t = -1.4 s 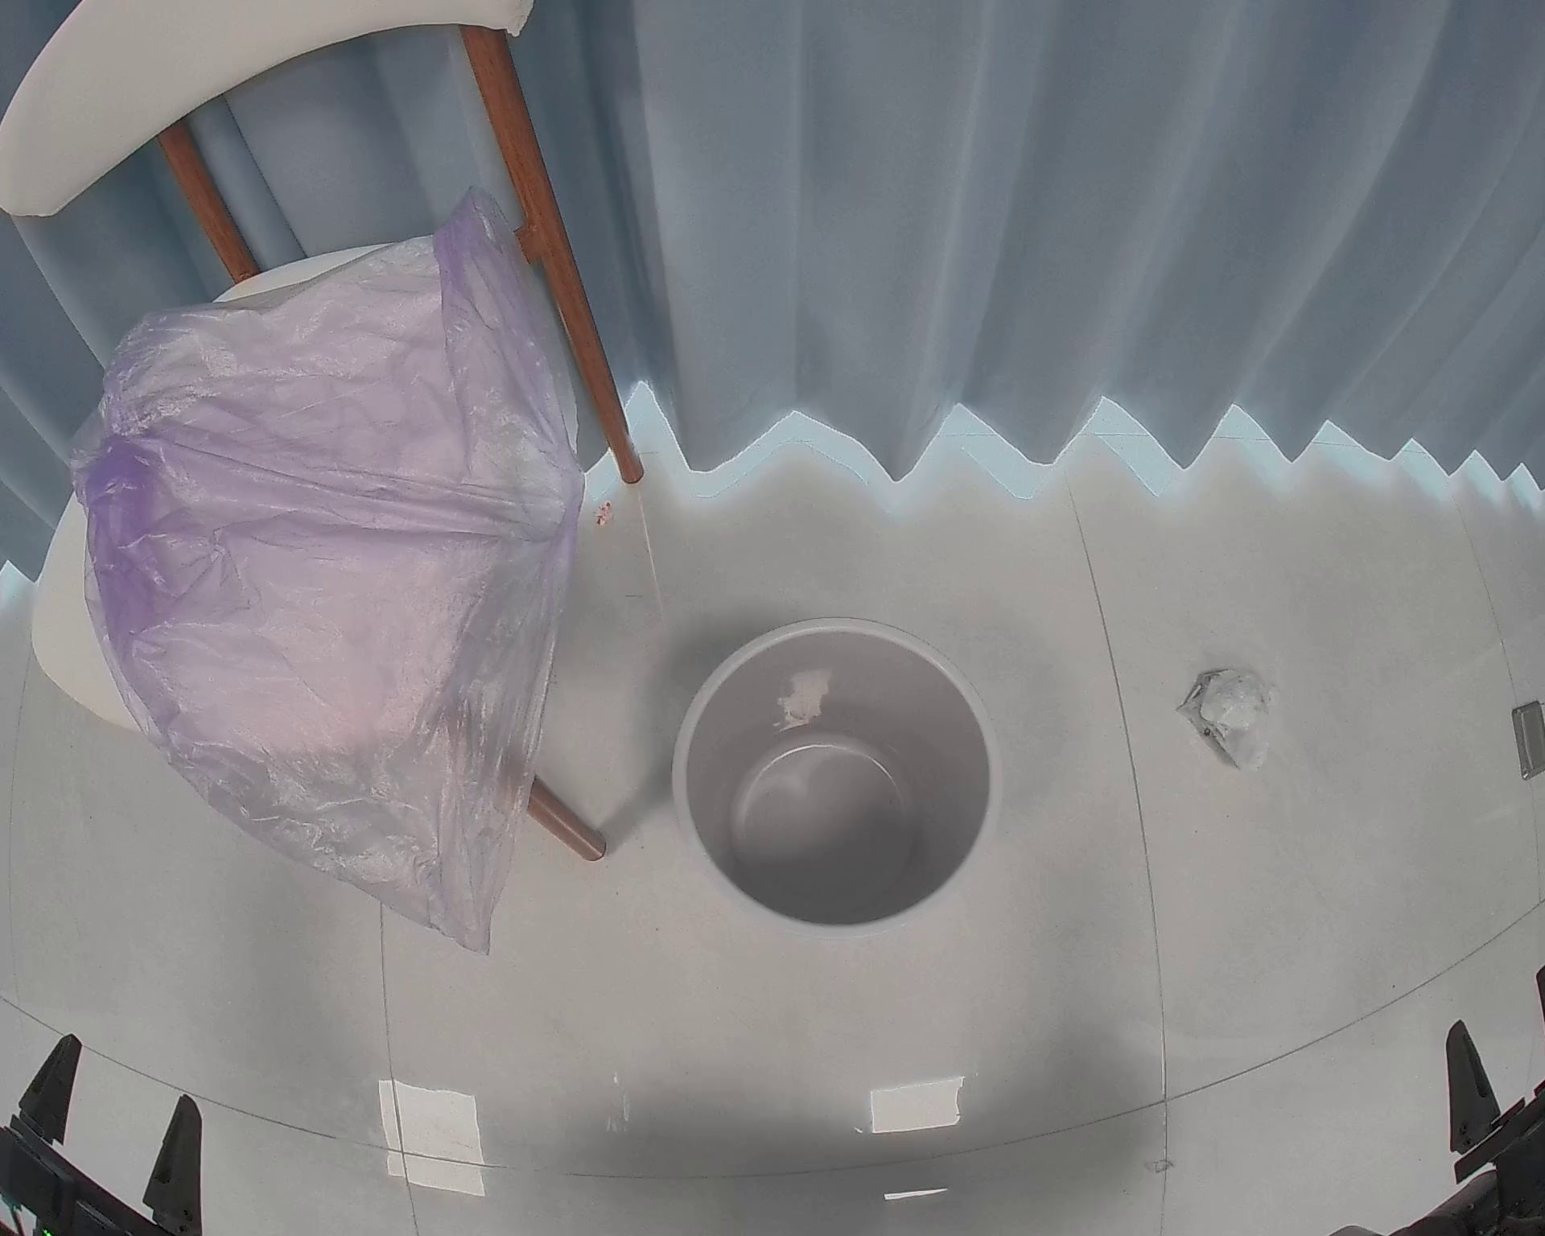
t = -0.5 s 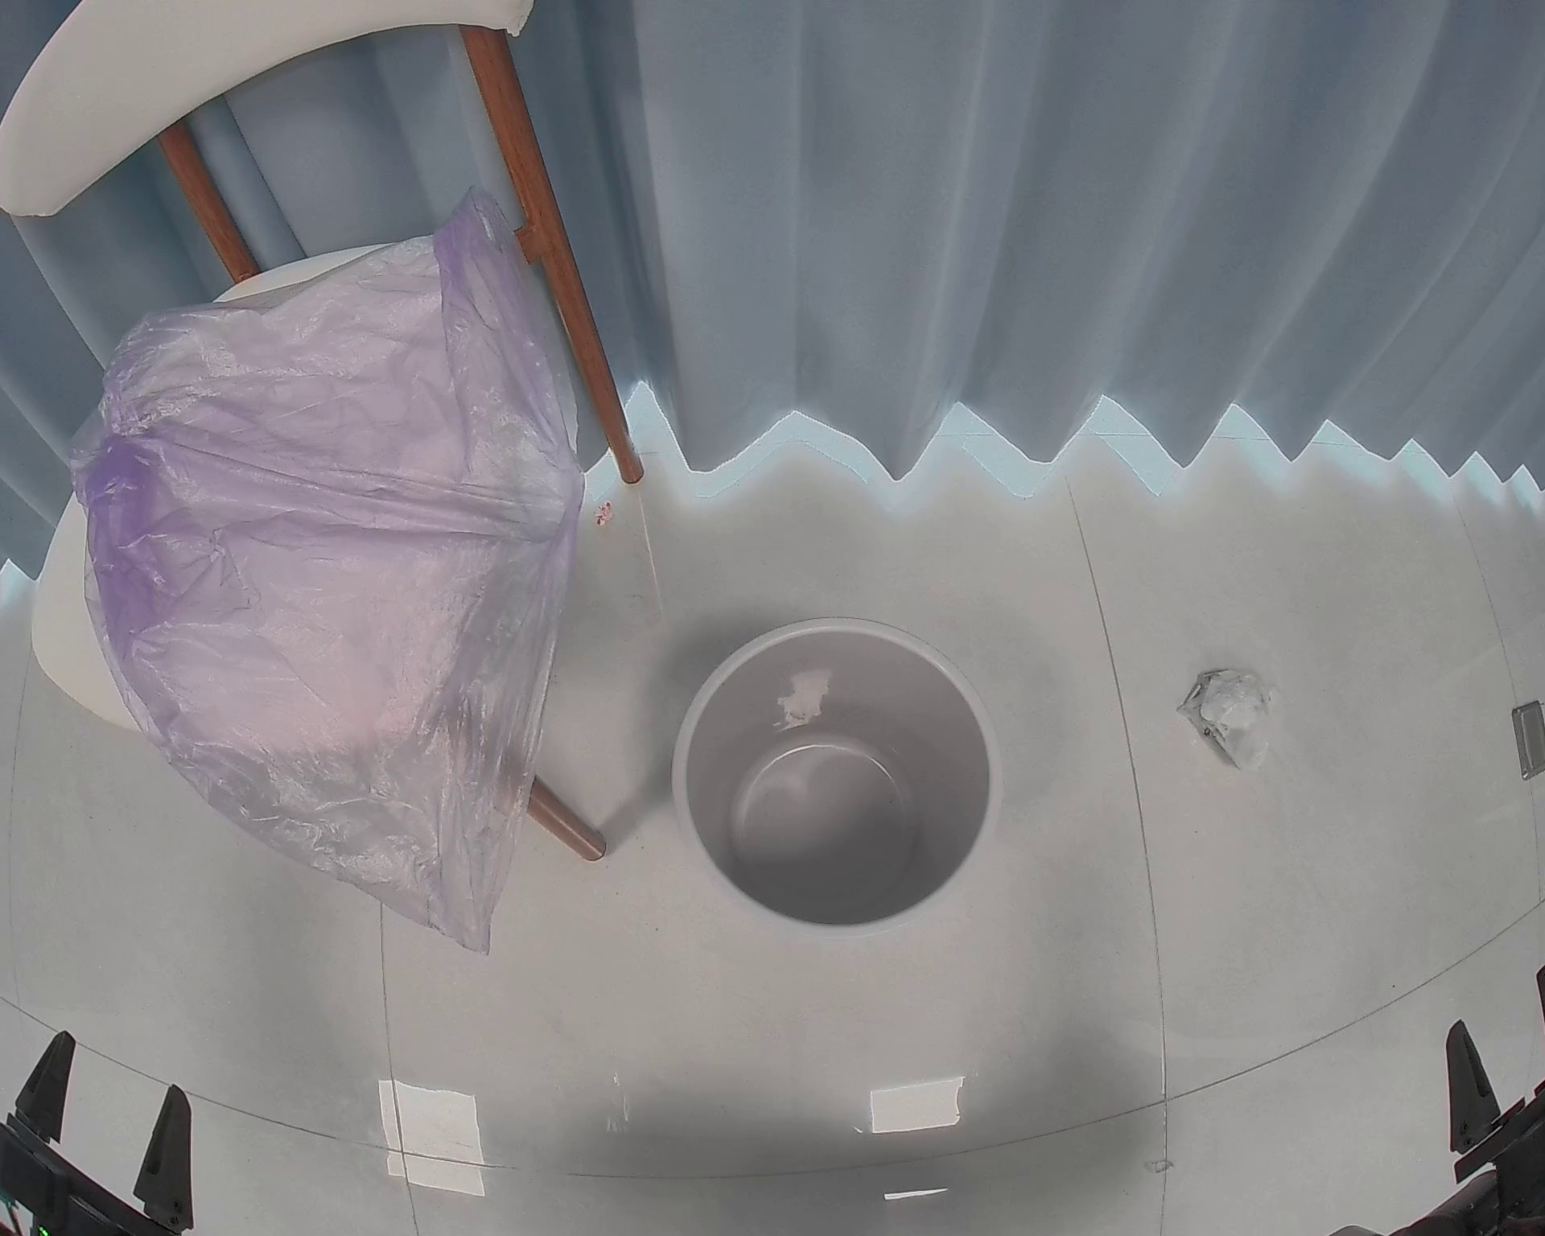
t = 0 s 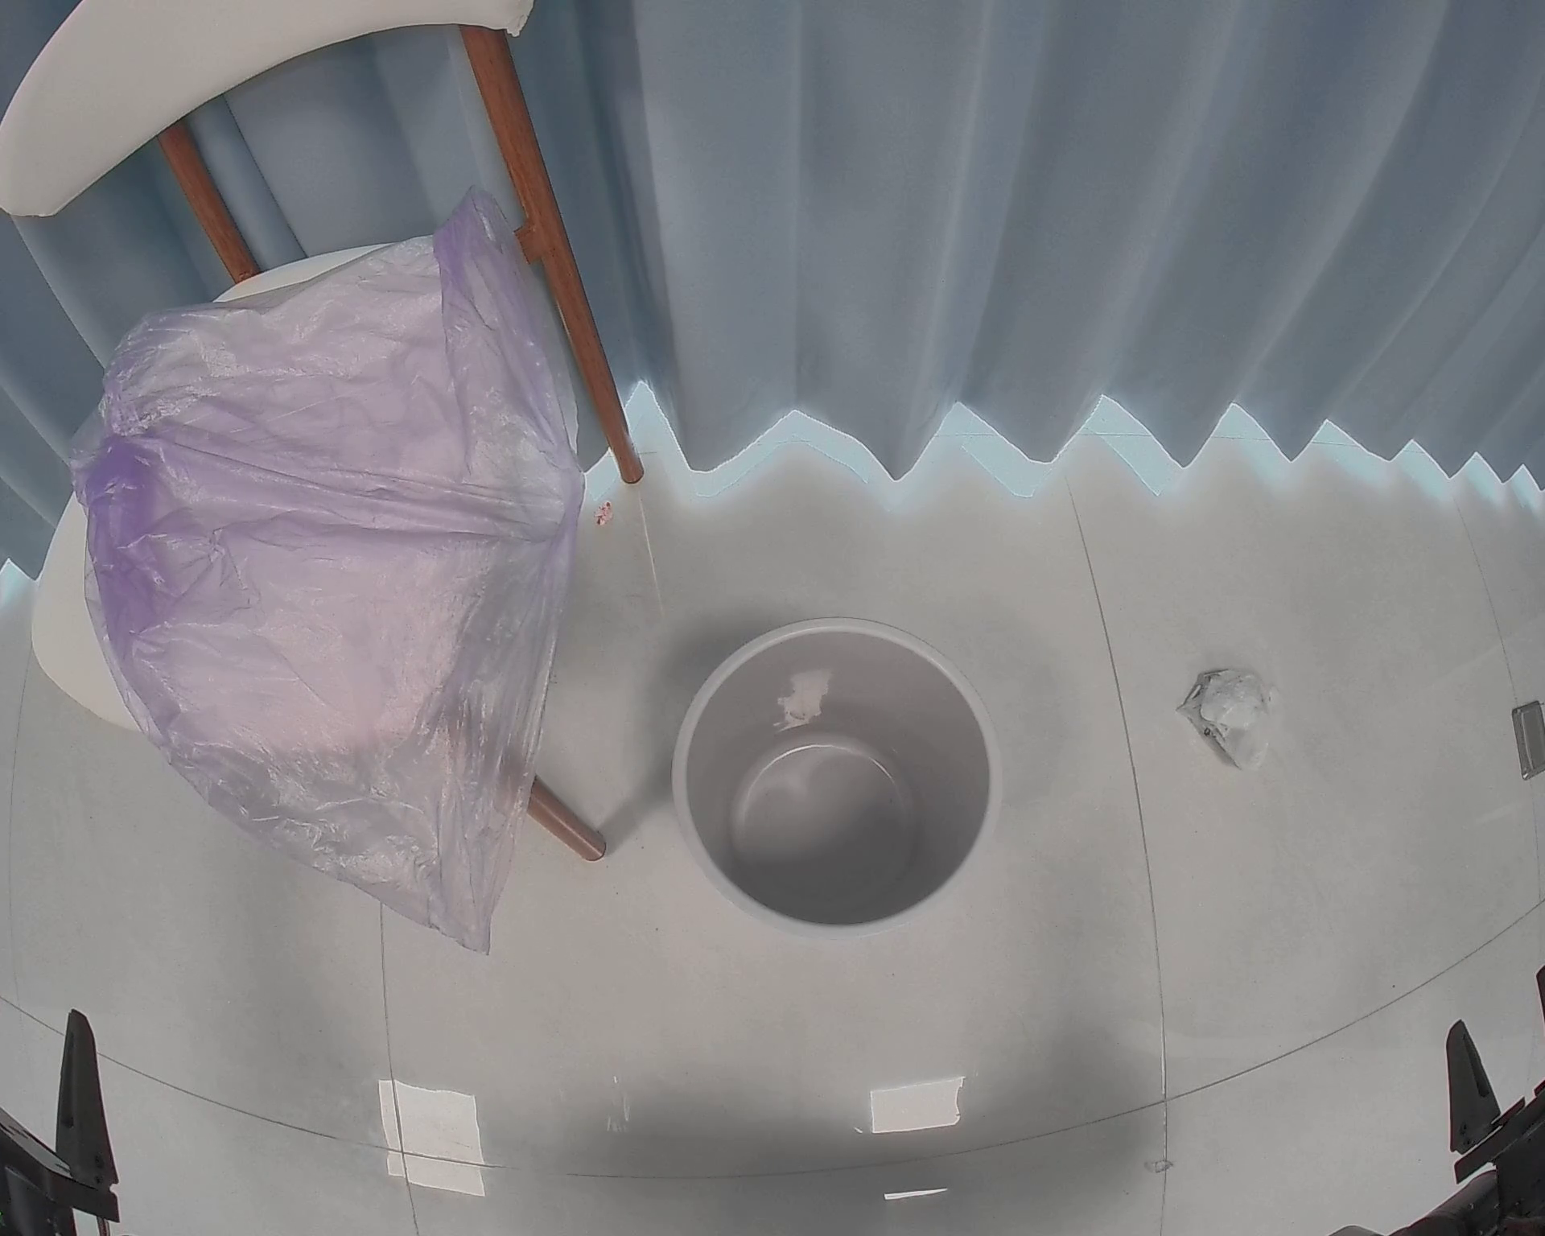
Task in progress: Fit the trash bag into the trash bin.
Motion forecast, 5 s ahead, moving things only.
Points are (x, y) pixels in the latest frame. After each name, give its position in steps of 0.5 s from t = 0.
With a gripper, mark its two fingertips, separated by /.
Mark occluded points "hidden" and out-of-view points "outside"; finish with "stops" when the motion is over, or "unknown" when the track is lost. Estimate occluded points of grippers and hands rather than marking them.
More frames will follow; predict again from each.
purple plastic trash bag: (343, 550) (341, 567) (339, 584) (334, 598) (325, 609) (302, 622) (290, 628) stops
grey round trash bin: (835, 772) (837, 789) (839, 806) (838, 820) (834, 831) (813, 840) (799, 842) stops
robot's left gripper: outside/(79, 1017) outside/(96, 1035) (16, 983)/(125, 1081) (1, 899)/(99, 1007) (50, 802)/(153, 906) (87, 676)/(201, 805) (177, 544)/(300, 663) (307, 411)/(443, 541) (340, 357)/(464, 529) (316, 347)/(471, 506) (254, 480)/(420, 626)

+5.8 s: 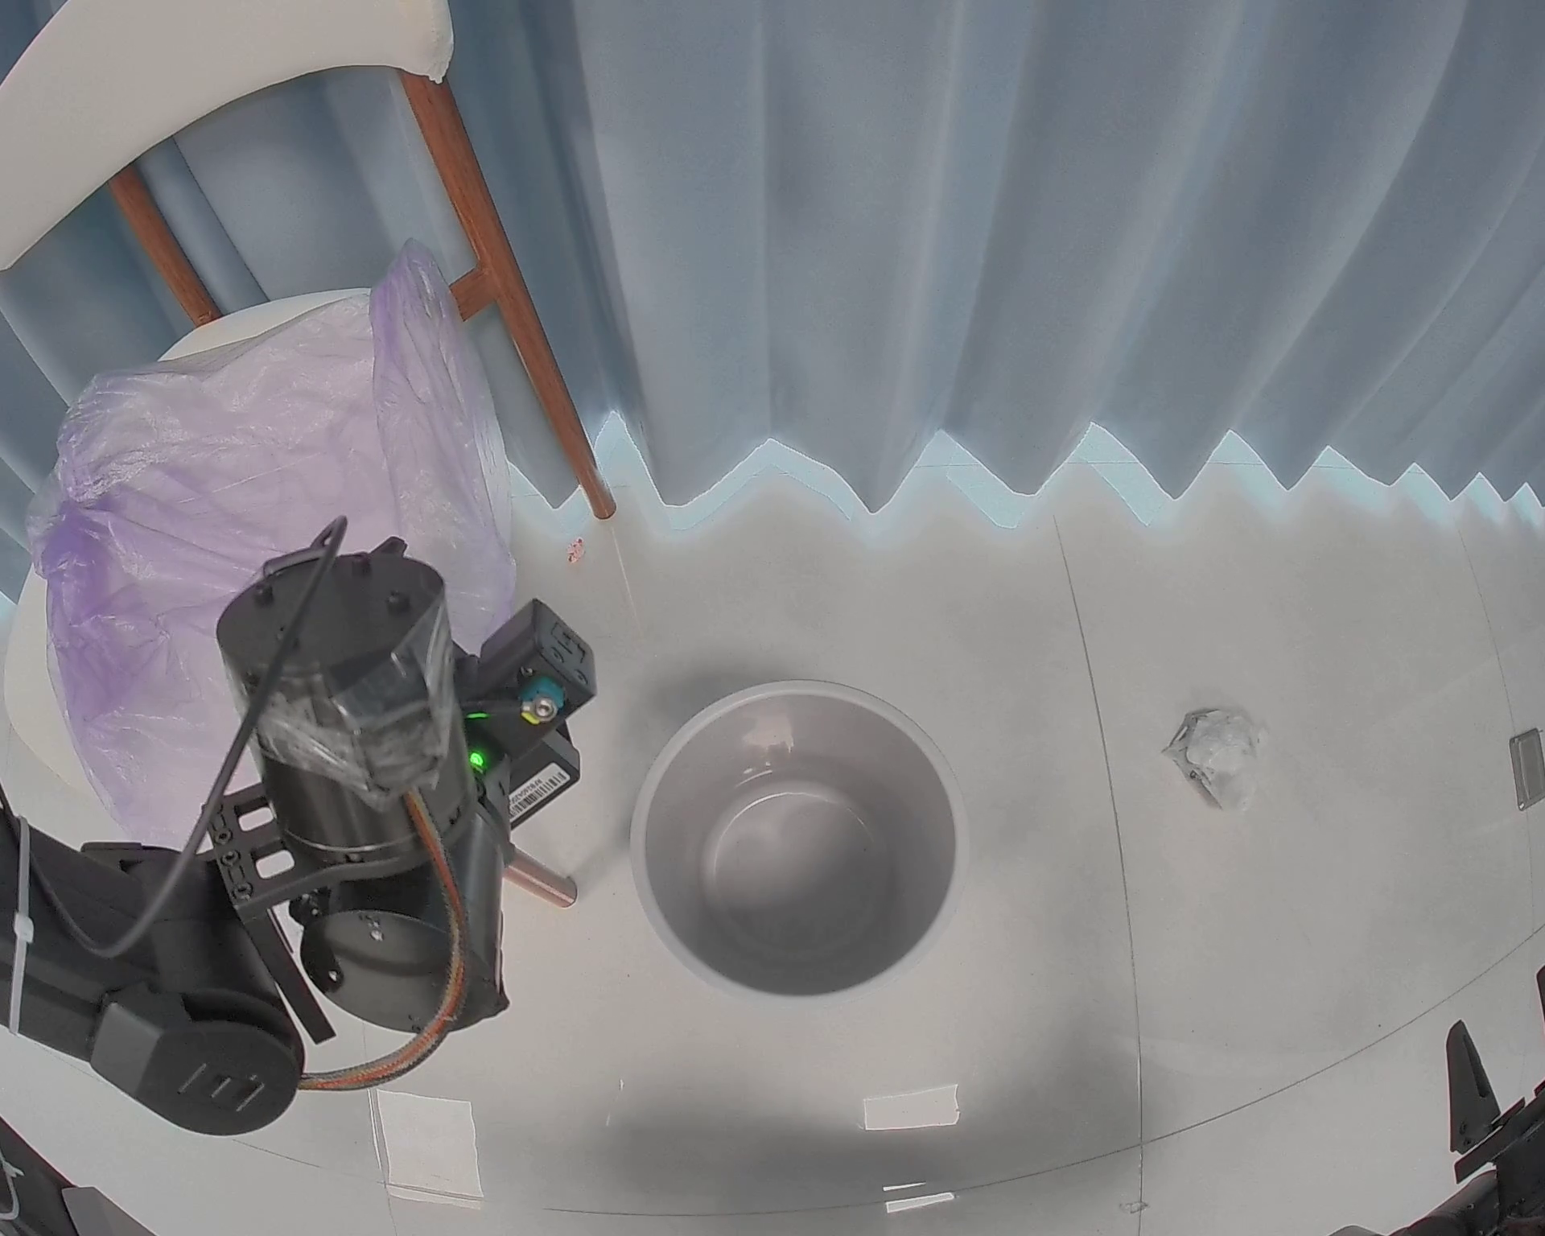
purple plastic trash bag: (290, 628) (290, 626) (291, 615) (304, 596) (339, 583) (363, 581) (388, 582) (418, 590) (456, 587) (589, 647) (710, 801)
robot's left gripper: (400, 556)/(536, 684) (385, 553)/(520, 664) (422, 578)/(429, 583) (417, 505)/(425, 510) (497, 543)/(506, 549) (522, 593)/(531, 598) (505, 536)/(512, 540) (479, 566)/(484, 567) (475, 572)/(478, 574) (607, 786)/(610, 796) (631, 1090)/(630, 1108)

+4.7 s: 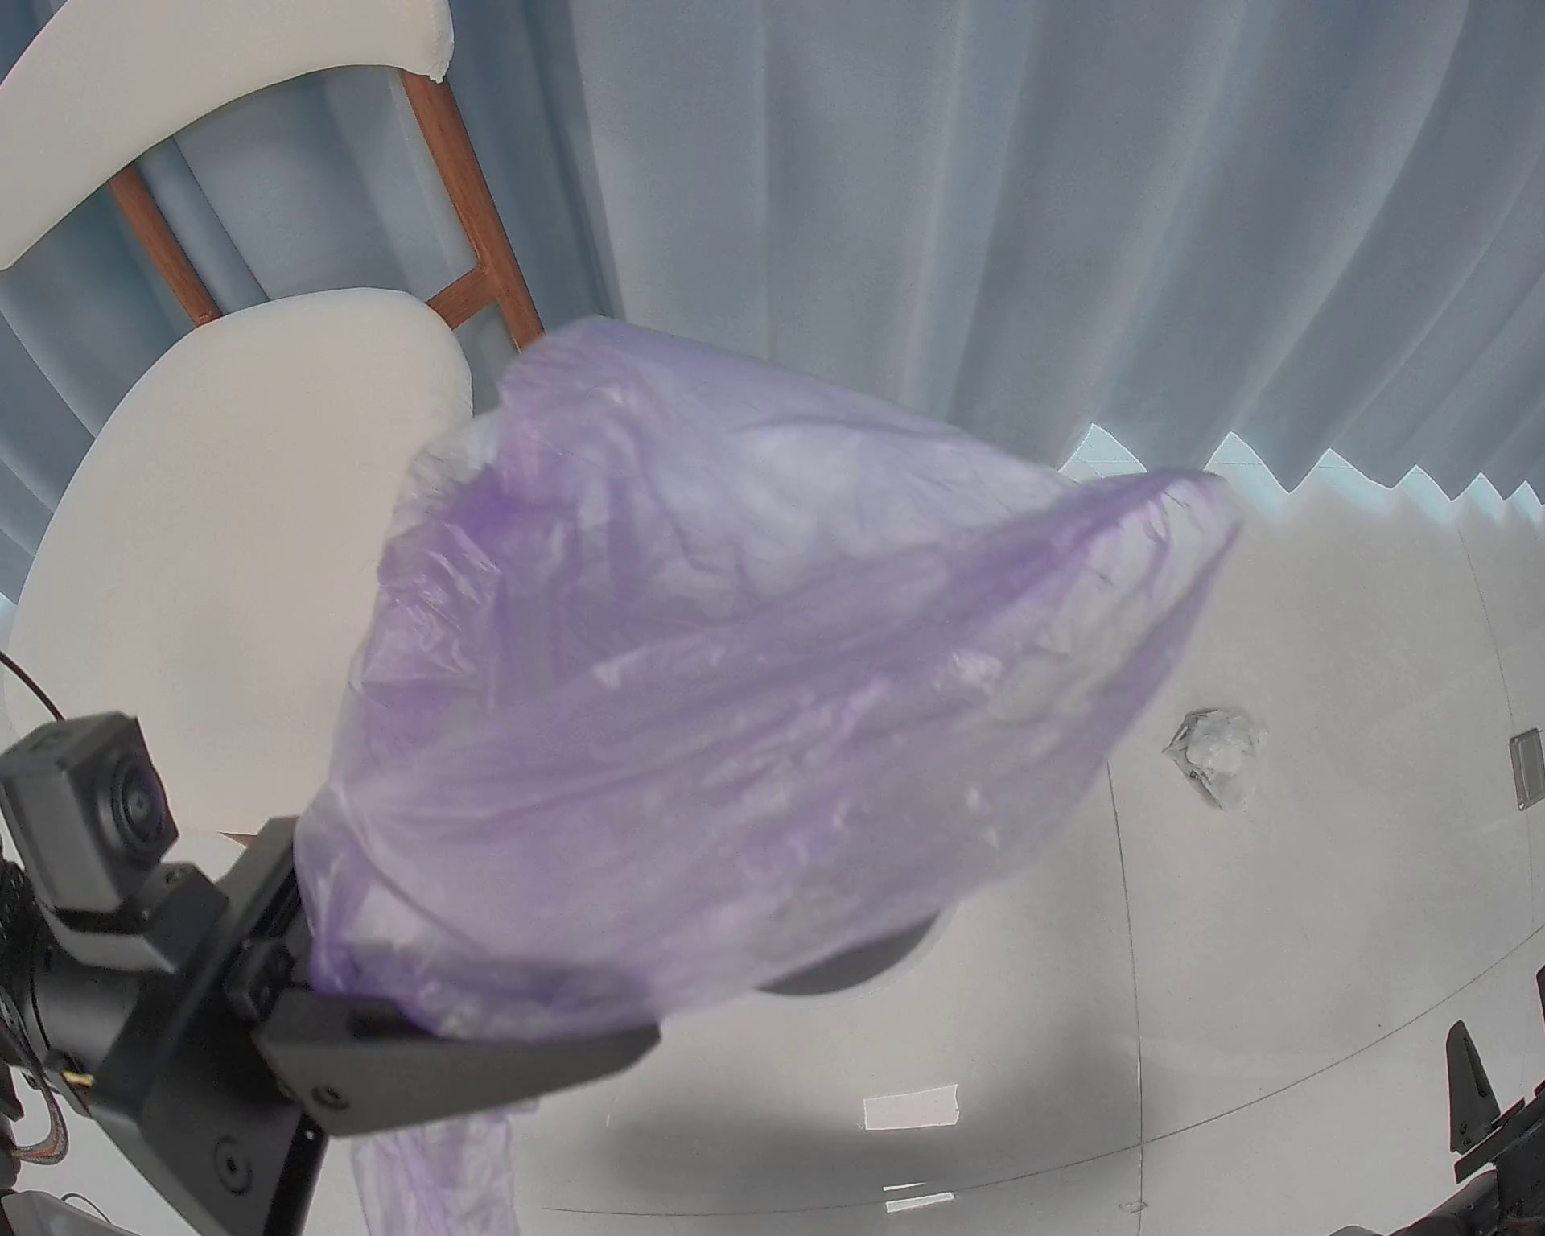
purple plastic trash bag: (695, 734) (719, 846) (738, 922) (734, 915) (710, 847) (706, 792) (731, 792) (757, 792) (778, 790) (782, 765) (778, 781)
robot's left gripper: (639, 1008)/(639, 1025) (627, 1069)/(626, 1085) (639, 1046)/(640, 1060) (629, 1017)/(630, 1030) (637, 914)/(639, 925) (626, 804)/(628, 813) (653, 813)/(656, 820) (734, 830)/(738, 838) (767, 799)/(771, 804) (771, 752)/(776, 756) (770, 756)/(775, 761)

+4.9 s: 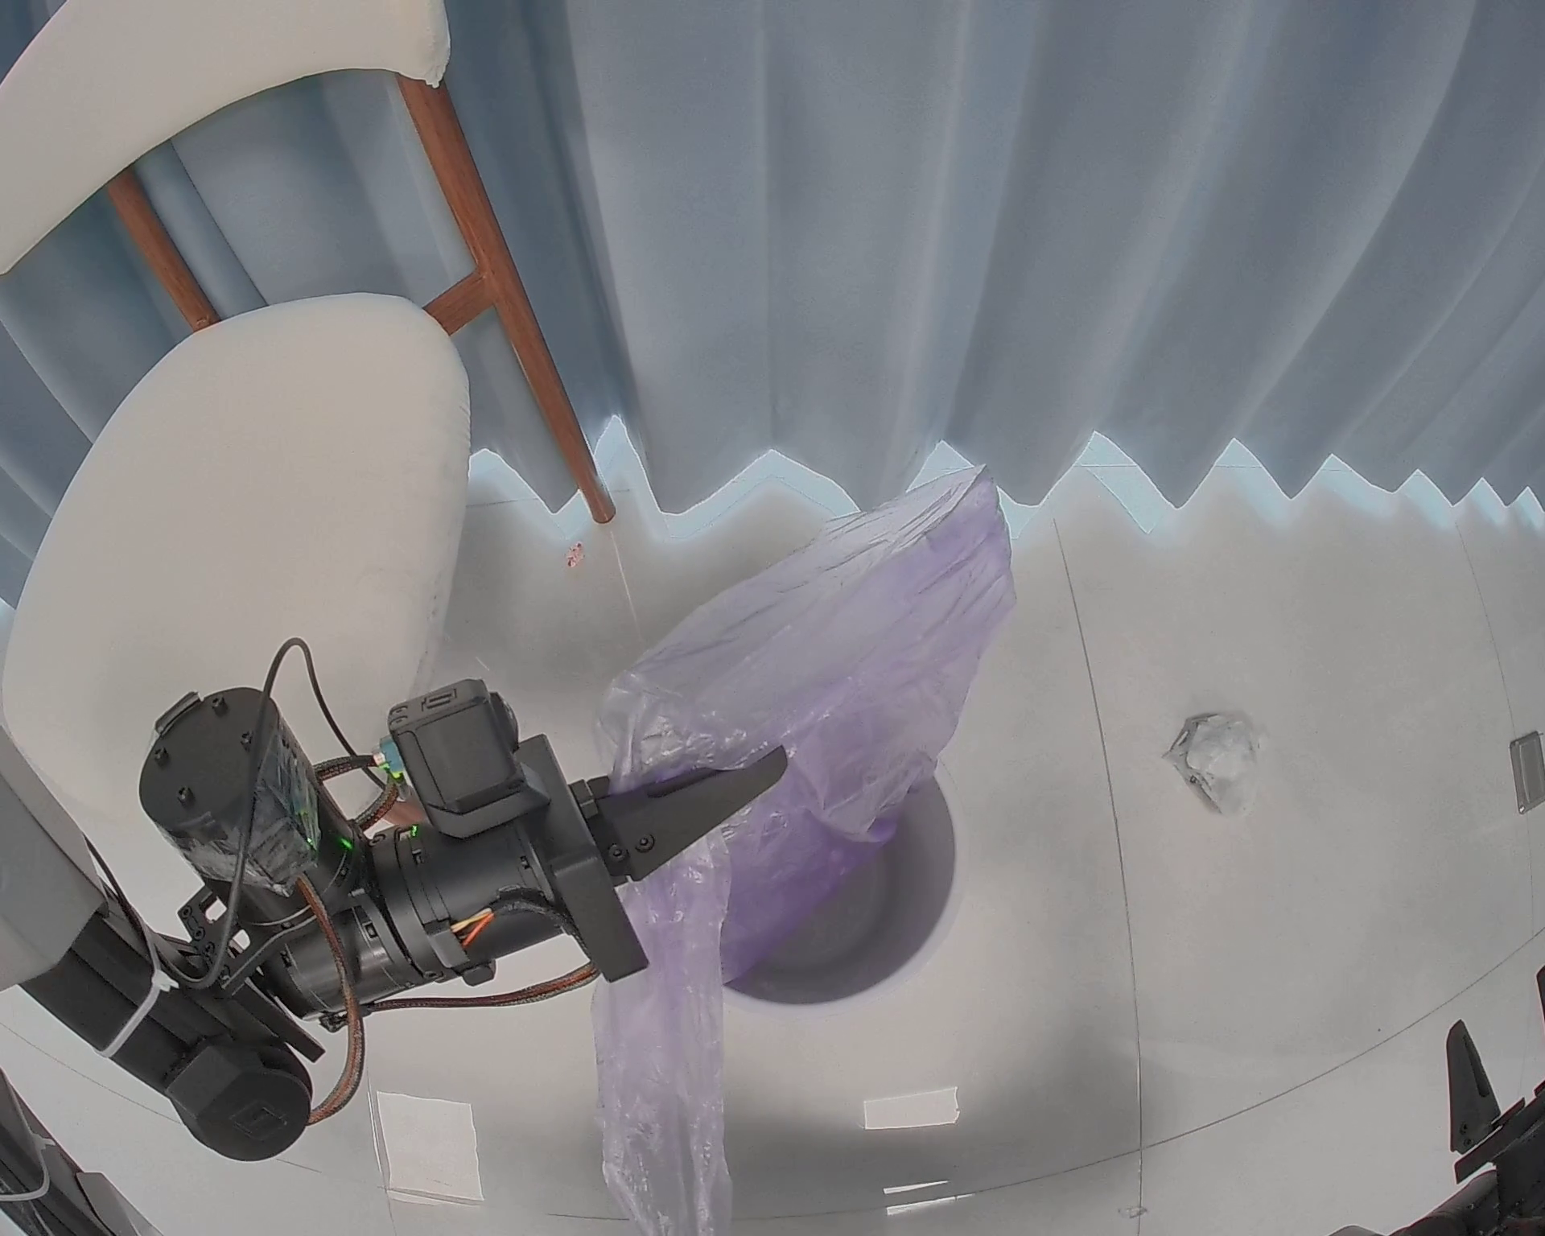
purple plastic trash bag: (782, 775) (761, 803) (734, 818) (705, 763) (731, 789) (733, 794) (734, 794) (725, 772) (696, 755) (674, 749) (663, 741)
grey round trash bin: (799, 850) (800, 905) (802, 949) (802, 949) (802, 949) (802, 949) (802, 944) (802, 913) (802, 896) stops
robot's left gripper: (770, 756)/(775, 760) (765, 788)/(771, 794) (713, 770)/(718, 776) (691, 655)/(698, 660) (738, 715)/(746, 721) (742, 725)/(750, 732) (753, 731)/(760, 738) (734, 720)/(741, 725) (640, 631)/(646, 635) (606, 631)/(611, 635) (590, 588)/(594, 591)
robot's right gripper: (1459, 1029)/(1540, 980) (1459, 1029)/(1540, 980) (1458, 1029)/(1540, 980) (1466, 1022)/outside (1507, 958)/outside (1368, 1024)/(1415, 1013) (1265, 1002)/(1330, 1008) (1190, 974)/(1267, 987) (1092, 954)/(1181, 960) (1018, 889)/(1115, 911) (960, 869)/(1066, 890)

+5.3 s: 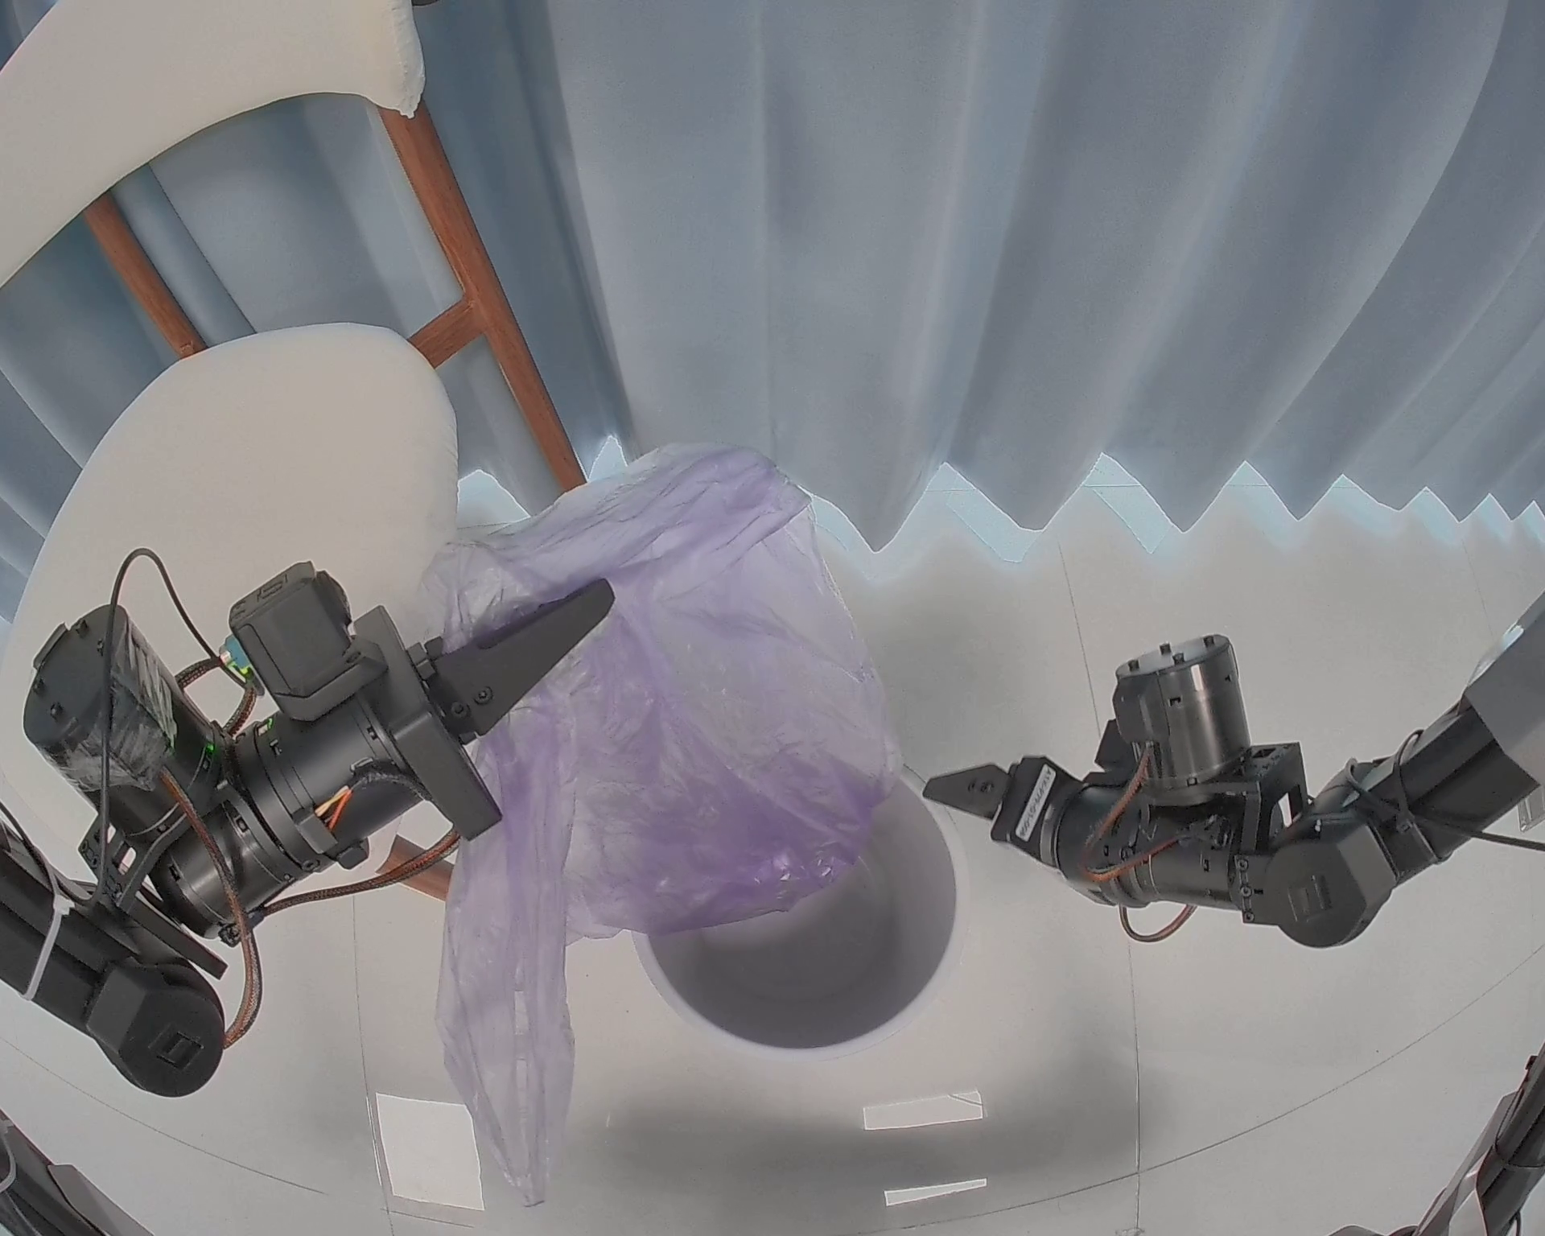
purple plastic trash bag: (657, 736) (665, 742) (671, 746) (673, 746) (691, 750) (718, 814) (729, 875) (736, 903) (746, 927) (758, 927) (762, 919)
grey round trash bin: (802, 896) (802, 896) (802, 896) (802, 896) (809, 884) (818, 928) (815, 976) (806, 998) (798, 1019) stops
robot's left gripper: (596, 592)/(601, 596) (606, 610)/(611, 613) (608, 605)/(612, 608) (609, 612)/(614, 616) (639, 649)/(644, 653) (707, 719)/(713, 724) (749, 829)/(754, 835) (749, 873)/(754, 879) (763, 906)/(768, 912) (767, 904)/(772, 911) (770, 888)/(775, 895)
robot's right gripper: (936, 796)/(1032, 855) (959, 737)/(1046, 826) (920, 816)/(1014, 881) (883, 858)/(978, 911) (917, 907)/(931, 915) (933, 982)/(947, 986) (926, 1017)/(941, 1020) (912, 1024)/(928, 1024) (916, 1056)/(934, 1055) (868, 1056)/(982, 1056) (904, 1053)/(1015, 1052)

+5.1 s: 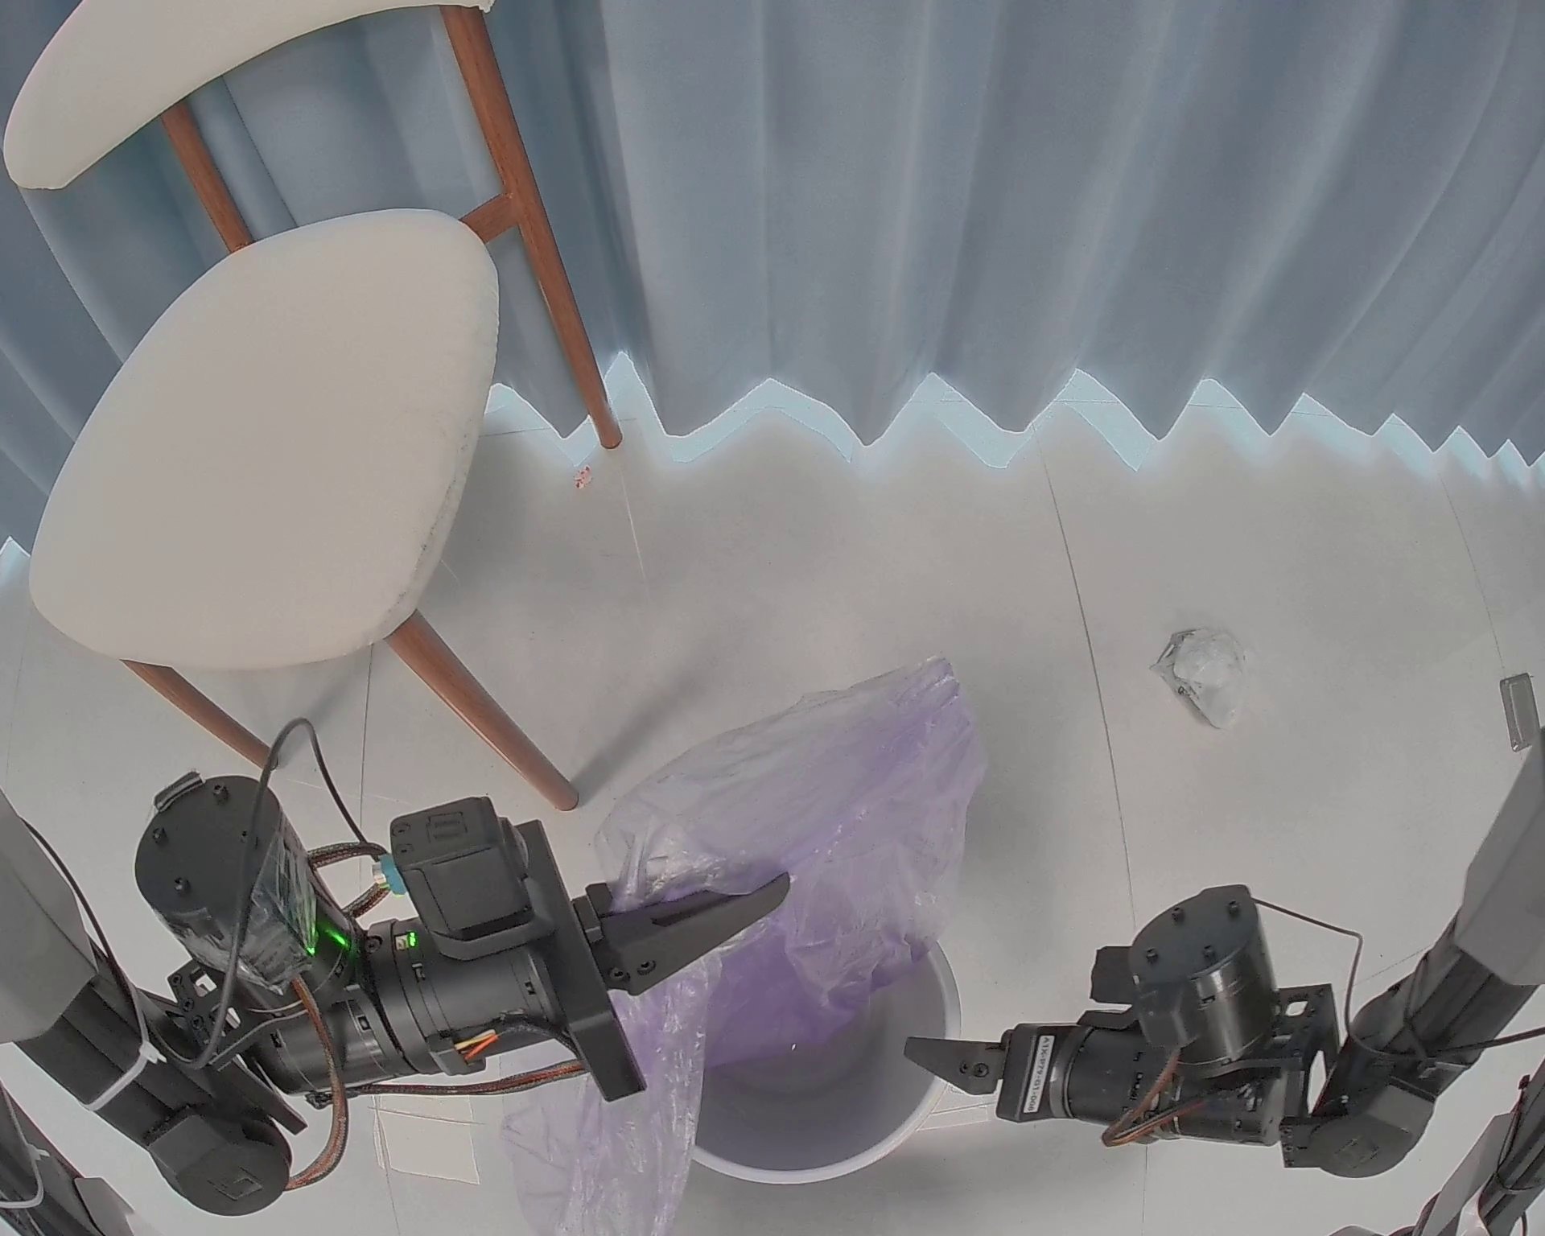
purple plastic trash bag: (763, 917) (758, 908) (760, 951) (758, 1026) (758, 1038) (758, 1031) (753, 1028) (744, 1042) (747, 1045) (771, 1035) (799, 1022)
robot's left gripper: (774, 875)/(779, 883) (777, 853)/(782, 860) (768, 960)/(772, 968) (770, 1103)/(774, 1111) (776, 1122)/(779, 1129) (773, 1107)/(776, 1115) (780, 1121)/(783, 1129) (782, 1148)/(786, 1157) (781, 1158)/(784, 1167) (785, 1137)/(789, 1146) (792, 1134)/(796, 1142)
robot's right gripper: (916, 1051)/(1027, 1050) (981, 1038)/(1076, 1028) (978, 977)/(1055, 1003) (914, 975)/(1026, 1024) (837, 1044)/(967, 1079) (853, 1110)/(984, 1130) (844, 1085)/(974, 1110) (836, 1045)/(964, 1077) (848, 1017)/(972, 1055) (912, 1059)/(957, 1070) (928, 999)/(935, 1001)

